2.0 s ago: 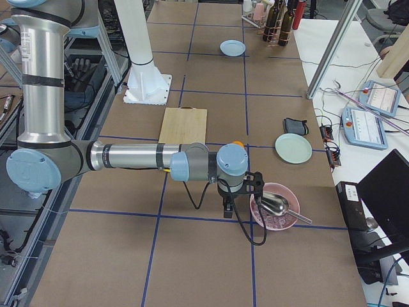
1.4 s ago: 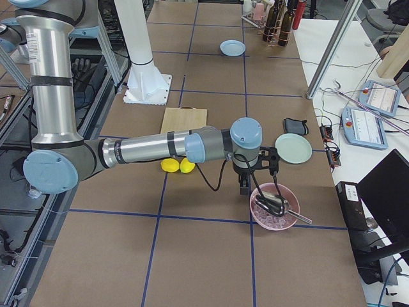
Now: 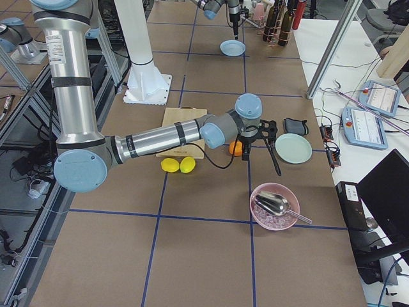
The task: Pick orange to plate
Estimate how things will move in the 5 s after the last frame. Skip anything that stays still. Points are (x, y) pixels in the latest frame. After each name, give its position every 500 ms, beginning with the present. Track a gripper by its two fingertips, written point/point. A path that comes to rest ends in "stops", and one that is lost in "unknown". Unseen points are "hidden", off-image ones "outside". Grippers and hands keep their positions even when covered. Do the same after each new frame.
light blue plate: (233, 48) (233, 48) (233, 48) (234, 45) (236, 41) (236, 46) (236, 60) (236, 74) (235, 82) (233, 86) (232, 90)
robot's left gripper: (237, 34)/(237, 39) (235, 39)/(235, 42) (235, 40)/(234, 43) (234, 41)/(234, 43) (234, 38)/(234, 39) (243, 29)/(243, 29) (246, 43)/(246, 43) (235, 66)/(235, 66) (230, 79)/(230, 79) (230, 78)/(232, 80) (238, 62)/(241, 66)
robot's right gripper: (248, 138)/(246, 157) (248, 136)/(246, 155) (248, 136)/(246, 155) (248, 135)/(246, 154) (248, 135)/(247, 154) (248, 136)/(247, 155) (250, 134)/(248, 152) (252, 126)/(251, 143) (251, 125)/(250, 141) (250, 125)/(249, 142) (246, 129)/(245, 144)

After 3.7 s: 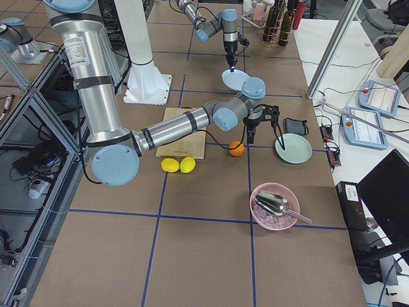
light blue plate: (236, 79) (234, 83) (233, 88) (232, 92) stops
orange fruit: (236, 148) (236, 148) (236, 148) (236, 148) (236, 148) (236, 148) (236, 148) (236, 148) (237, 147) (236, 129) (235, 112)
robot's left gripper: (232, 72)/(232, 72) (228, 80)/(230, 81) (233, 74)/(235, 77) (240, 54)/(243, 58) (245, 45)/(247, 49) (245, 44)/(247, 48) (246, 44)/(247, 48) (246, 44)/(247, 48) (247, 43)/(249, 46) (251, 34)/(252, 38) (256, 18)/(254, 23)
robot's right gripper: (252, 125)/(250, 142) (251, 125)/(249, 141) (250, 126)/(249, 142) (242, 132)/(242, 147) (237, 137)/(238, 151) (238, 138)/(238, 151) (237, 141)/(238, 154) (236, 142)/(237, 155) (237, 141)/(237, 153) (239, 125)/(239, 136) (236, 97)/(235, 107)

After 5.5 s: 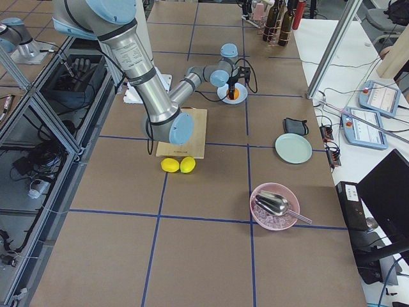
robot's left gripper: (251, 13)/(248, 19) (249, 13)/(247, 20) (249, 13)/(246, 20) (249, 13)/(246, 19) (247, 6)/(243, 14) outside outside outside outside outside outside
robot's right gripper: (233, 89)/(232, 99) (234, 86)/(233, 95) (235, 84)/(234, 93) (239, 78)/(238, 89) (245, 91)/(246, 102) (250, 121)/(255, 135) (240, 158)/(248, 176) (231, 182)/(237, 203) (227, 186)/(230, 208) (224, 188)/(226, 210) (223, 189)/(225, 212)

